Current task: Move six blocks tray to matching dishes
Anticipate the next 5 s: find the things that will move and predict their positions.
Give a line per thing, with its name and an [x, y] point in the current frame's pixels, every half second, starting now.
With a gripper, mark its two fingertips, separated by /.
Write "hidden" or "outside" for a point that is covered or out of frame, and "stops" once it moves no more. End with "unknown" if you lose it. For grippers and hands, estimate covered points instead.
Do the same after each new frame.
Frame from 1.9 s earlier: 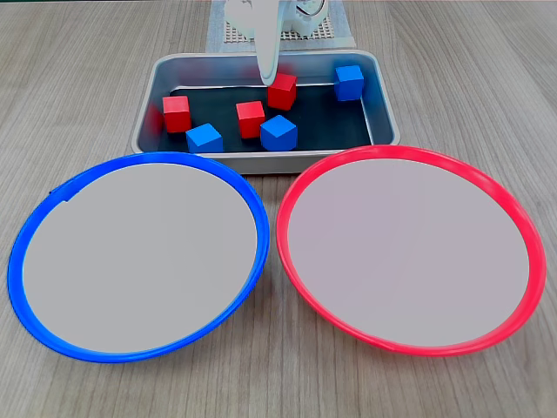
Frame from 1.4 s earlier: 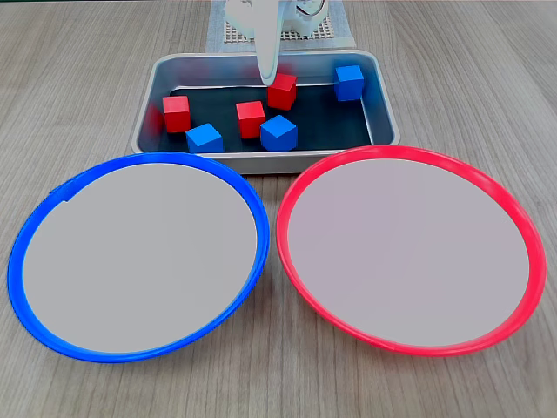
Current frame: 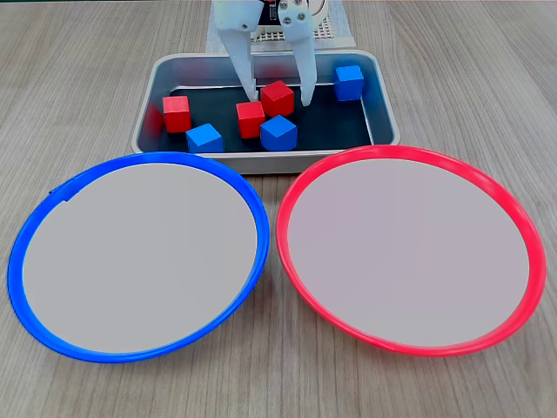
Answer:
red cube: [278, 99] [267, 91] [343, 76] [397, 212] [413, 284] [413, 284] [413, 284] [411, 285] [406, 291] stops
red cube: [251, 119] [251, 119] [251, 119] [251, 119] [251, 118] [254, 110] [295, 128] [382, 189] [412, 253] stops
blue cube: [278, 134] [278, 134] [278, 134] [278, 134] [278, 134] [278, 134] [278, 134] [278, 134] [278, 134] [276, 134] [243, 120]
white robot gripper: [254, 101]/[305, 105] [251, 102]/[284, 104] [321, 88]/[364, 92] [315, 148]/[365, 151] [221, 65]/[264, 61] [231, 91]/[268, 86] [276, 126]/[314, 126] [342, 152]/[383, 159] [288, 96]/[310, 99] [249, 108]/[289, 123] [229, 111]/[257, 127]

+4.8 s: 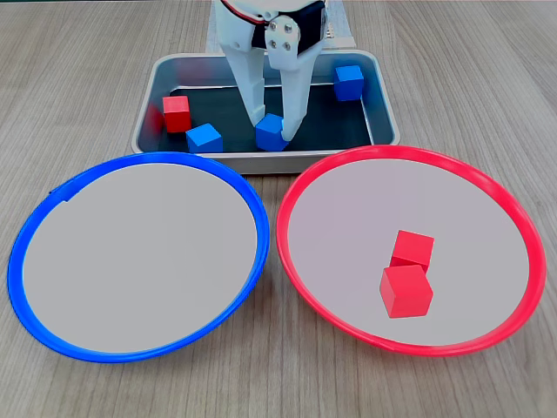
red cube: [177, 114] [177, 114] [177, 114] [177, 114] [177, 114] [177, 114] [178, 113] [178, 113] [178, 113] [178, 115] [199, 112]
blue cube: [272, 133] [198, 101] [190, 169] [182, 236] [179, 263] [179, 263] [179, 263] [177, 273] stops
blue cube: [205, 142] [205, 142] [204, 141] [203, 140] [203, 138] [190, 130] [158, 183] [137, 261] stops
white robot gripper: [259, 125]/[287, 140] [184, 89]/[212, 108] [178, 106]/[210, 124] [172, 123]/[208, 140] [182, 144]/[217, 157] [178, 122]/[211, 145] [150, 177]/[183, 203] [164, 121]/[178, 123] [188, 73]/[191, 79] [171, 91]/[175, 111] [183, 110]/[195, 127]

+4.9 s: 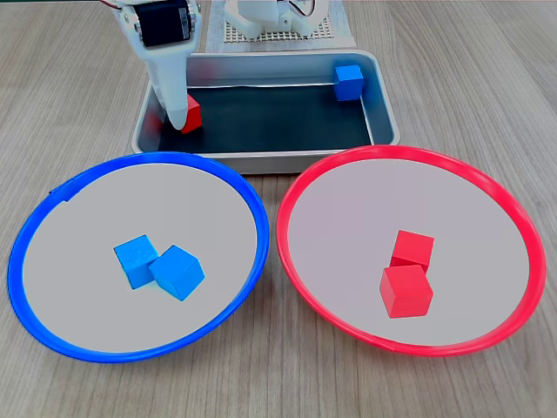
red cube: [185, 114] [254, 104] [405, 175] [426, 226] stops
blue cube: [349, 83] [349, 83] hidden [349, 83] [349, 83] [349, 83] [349, 83] [349, 83] [347, 86] [344, 90] [342, 93]
white robot gripper: [172, 111]/[178, 129] [228, 107]/[260, 118] [374, 172]/[439, 172] [324, 112]/[341, 107] [284, 36]/[293, 31] [317, 27]/[329, 27] [345, 71]/[347, 57] [330, 45]/[334, 38] [328, 62]/[341, 53] [327, 79]/[349, 67] [326, 96]/[356, 82]

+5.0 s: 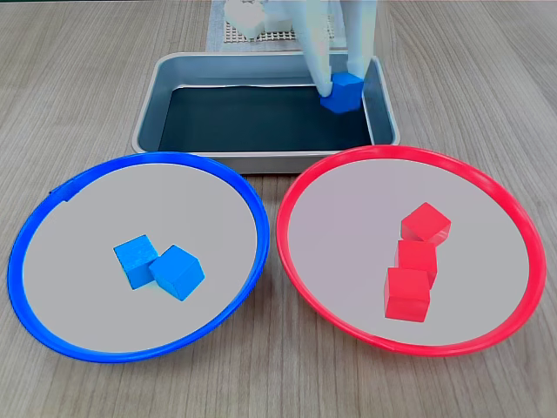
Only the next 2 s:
blue cube: [177, 273] [164, 294] [159, 302] stops
blue cube: [342, 93] [229, 212] [182, 262] [180, 267] [178, 271]
white robot gripper: [326, 96]/[356, 82] [192, 136]/[213, 138] [169, 134]/[182, 142] [220, 104]/[226, 109] [260, 80]/[261, 84]

